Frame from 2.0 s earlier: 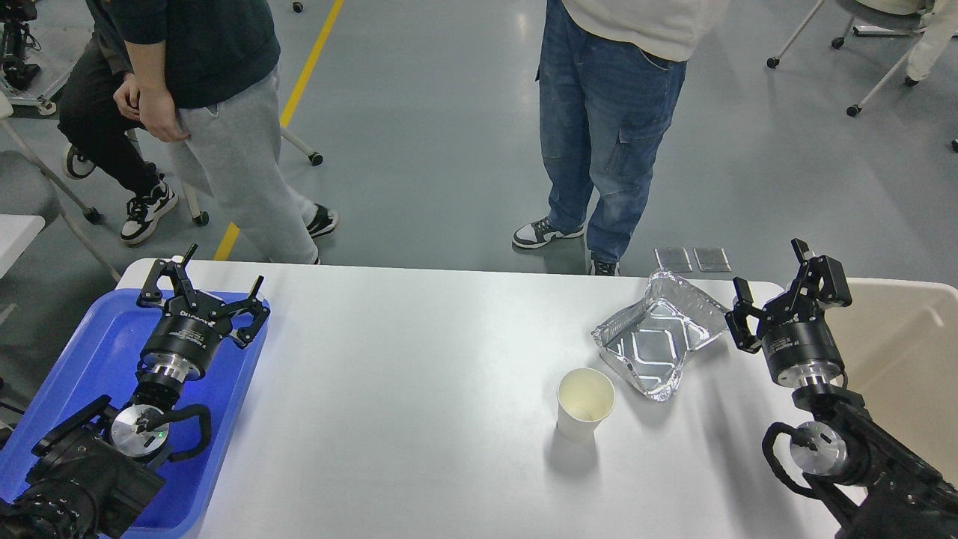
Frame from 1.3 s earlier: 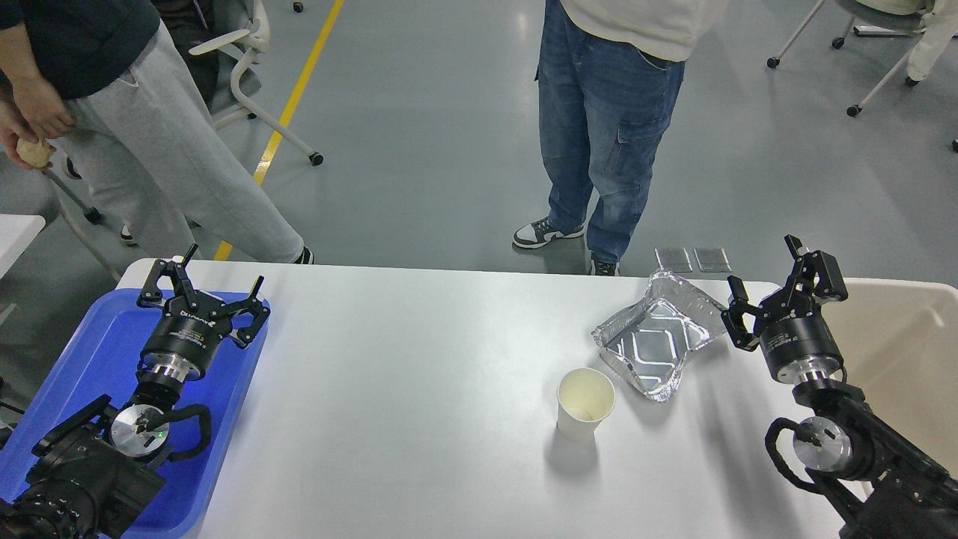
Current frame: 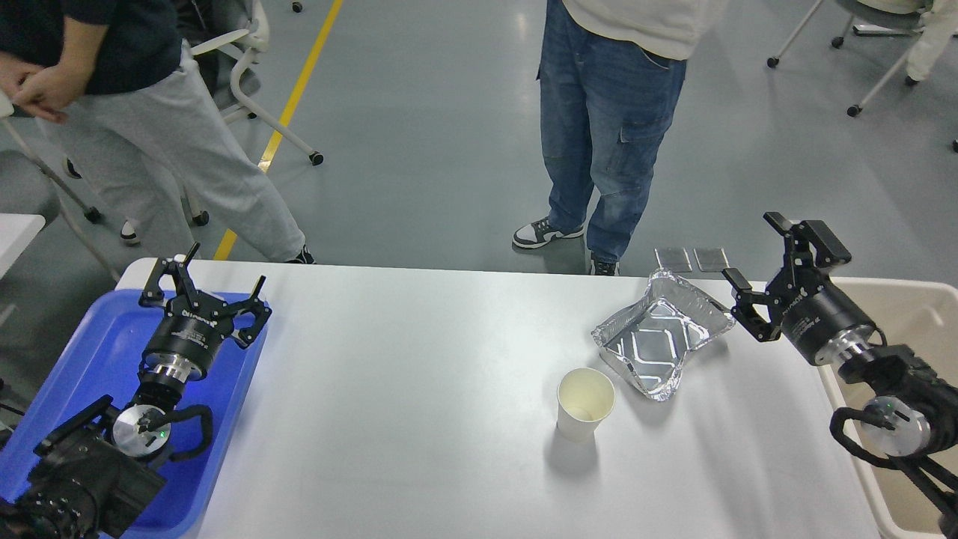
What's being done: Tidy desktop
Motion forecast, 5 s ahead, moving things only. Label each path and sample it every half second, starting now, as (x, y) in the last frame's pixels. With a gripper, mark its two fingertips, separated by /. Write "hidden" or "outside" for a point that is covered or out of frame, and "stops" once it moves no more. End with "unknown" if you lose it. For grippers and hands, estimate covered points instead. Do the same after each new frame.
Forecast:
white paper cup: (584, 403) (584, 403) (584, 403) (584, 403) (583, 401) (581, 397) (579, 391) (589, 363) (599, 318) (609, 271) (619, 239)
robot's right gripper: (772, 208)/(733, 258) (663, 247)/(678, 286) (596, 314)/(633, 319) (560, 358)/(600, 344) (571, 384)/(592, 371) (584, 373)/(584, 373) (584, 370)/(584, 370) (592, 342)/(592, 342) (608, 266)/(608, 266) (611, 220)/(611, 220) (619, 210)/(619, 210)

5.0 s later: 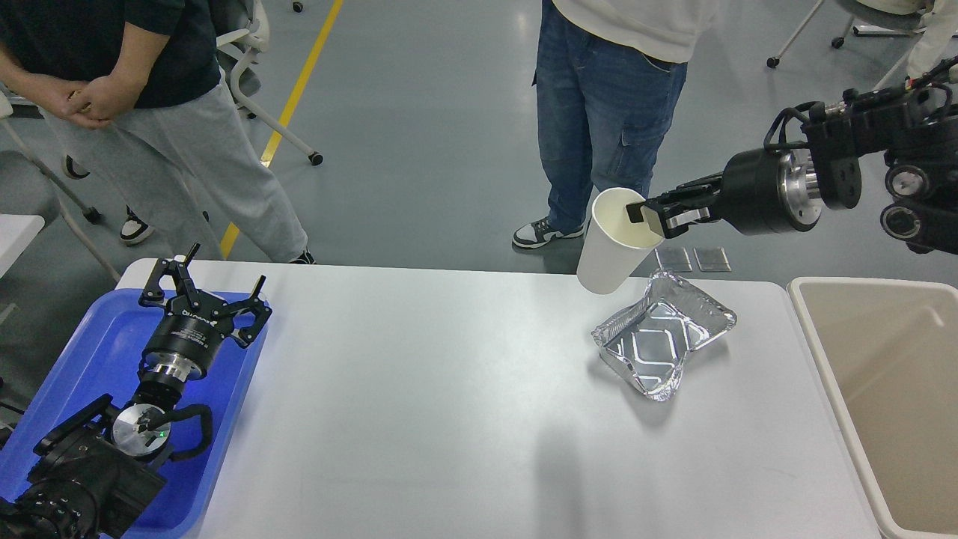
white paper cup: (617, 240) (667, 221) (740, 195) (812, 192) (862, 224) (896, 286) (920, 345) (930, 383) hidden hidden hidden
robot's right gripper: (618, 210)/(618, 210) (657, 199)/(657, 199) (755, 171)/(755, 171) (848, 175)/(848, 175) (904, 224)/(904, 224) (927, 290)/(927, 290) outside outside outside outside outside

